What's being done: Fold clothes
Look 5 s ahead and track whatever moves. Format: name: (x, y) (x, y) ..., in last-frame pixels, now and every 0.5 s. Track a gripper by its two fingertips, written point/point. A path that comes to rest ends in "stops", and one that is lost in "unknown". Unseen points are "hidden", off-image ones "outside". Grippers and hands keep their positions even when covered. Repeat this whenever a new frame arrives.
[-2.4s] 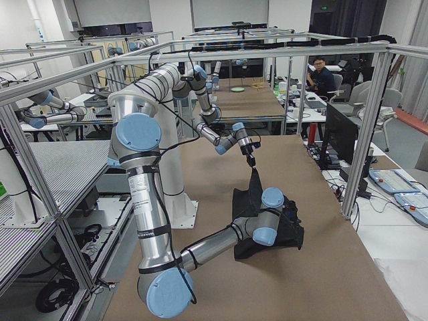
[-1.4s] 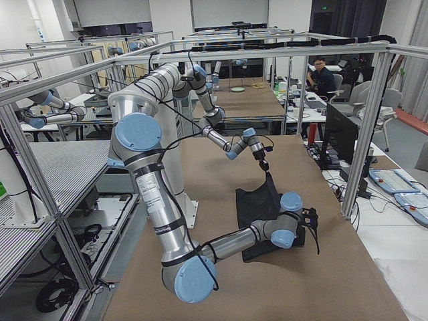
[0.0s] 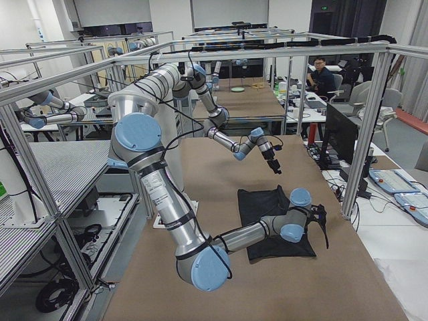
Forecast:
black garment: (274, 225) (274, 225) (274, 225) (274, 225) (274, 225) (274, 225) (272, 224) (264, 222) (255, 221) (246, 221) (241, 221)
left gripper: (310, 233)/(308, 226) (292, 242)/(289, 237) (273, 252)/(269, 248) (263, 257)/(258, 253) (257, 259)/(252, 256) (253, 260)/(250, 257) (248, 256)/(247, 255) (238, 245)/(236, 243) (228, 235)/(226, 233) (219, 229)/(217, 226) (219, 225)/(217, 222)

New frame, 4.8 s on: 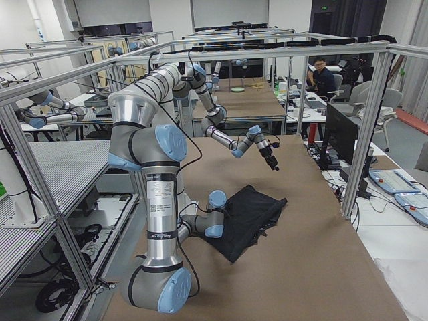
black garment: (241, 221) (241, 221) (241, 221) (241, 221) (242, 221) (242, 221) (243, 221) (255, 217) (267, 214) (270, 214) (270, 215)
left gripper: (215, 225)/(212, 223) (225, 224)/(223, 222) (235, 223)/(233, 221) (244, 223)/(243, 221) (244, 223)/(243, 221) (244, 224)/(243, 222) (244, 225)/(243, 223) (244, 225)/(243, 223) (244, 225)/(243, 223) (249, 223)/(247, 220) (255, 221)/(253, 218)
right gripper: (273, 170)/(278, 170) (264, 174)/(269, 174) (255, 178)/(260, 179) (247, 182)/(251, 183) (248, 183)/(251, 183) (248, 183)/(251, 183) (250, 184)/(252, 183) (271, 186)/(273, 185) (292, 187)/(294, 186) (302, 188)/(305, 188) (303, 186)/(307, 187)

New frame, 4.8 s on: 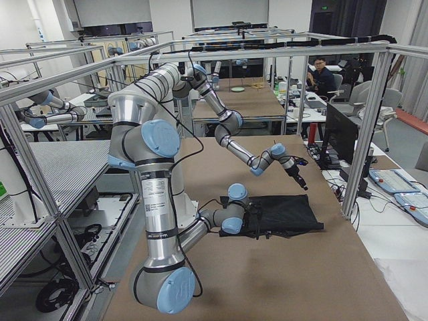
left gripper: (252, 221)/(250, 219) (257, 220)/(257, 218) (263, 218)/(264, 217) (267, 224)/(269, 223) (270, 229)/(273, 227) (273, 230)/(275, 229) (275, 231)/(277, 230) (279, 234)/(281, 234) (286, 242)/(288, 241) (293, 249)/(295, 249) (289, 245)/(291, 244)
right gripper: (304, 189)/(308, 190) (302, 183)/(305, 183) (301, 177)/(303, 177) stops

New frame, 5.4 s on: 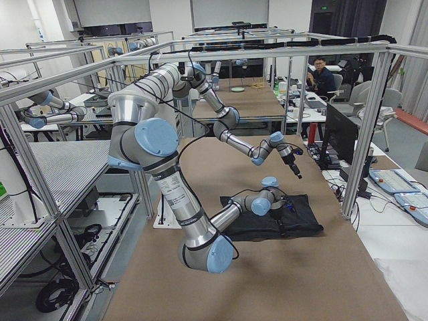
left gripper: (282, 237)/(285, 236) (279, 238)/(282, 237) (277, 239)/(279, 239) (277, 240)/(279, 240) (281, 242)/(284, 240) (288, 238)/(290, 237) (296, 230)/(299, 228) (302, 225)/(304, 223) (302, 227)/(305, 225) (304, 229)/(307, 227) (308, 230)/(310, 228)

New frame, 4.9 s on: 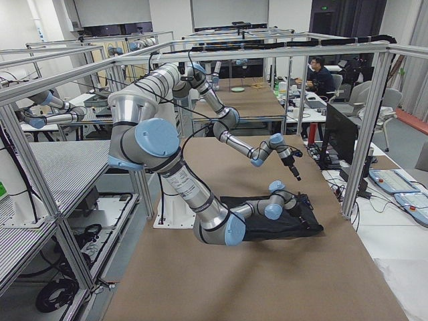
black garment: (270, 217) (270, 218) (271, 218) (271, 218) (272, 219) (273, 219) (274, 219) (274, 219) (275, 221) (278, 222) (280, 224)
left gripper: (308, 230)/(310, 228) (309, 229)/(311, 227) (309, 228)/(312, 226) (310, 227)/(312, 225) (314, 228)/(316, 226) (317, 230)/(319, 228) (313, 230)/(315, 228) (306, 230)/(309, 228) (306, 233)/(309, 231) (308, 236)/(311, 234) (310, 240)/(313, 238)

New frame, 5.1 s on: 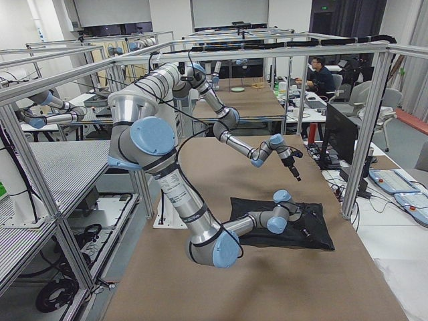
left gripper: (310, 241)/(313, 239) (304, 242)/(307, 241) (299, 244)/(302, 242) (305, 246)/(308, 244) (310, 247)/(312, 246) (305, 247)/(308, 246) (301, 246)/(304, 245) (297, 246)/(300, 245) (293, 245)/(296, 244) (290, 244)/(292, 243) (287, 243)/(290, 243)

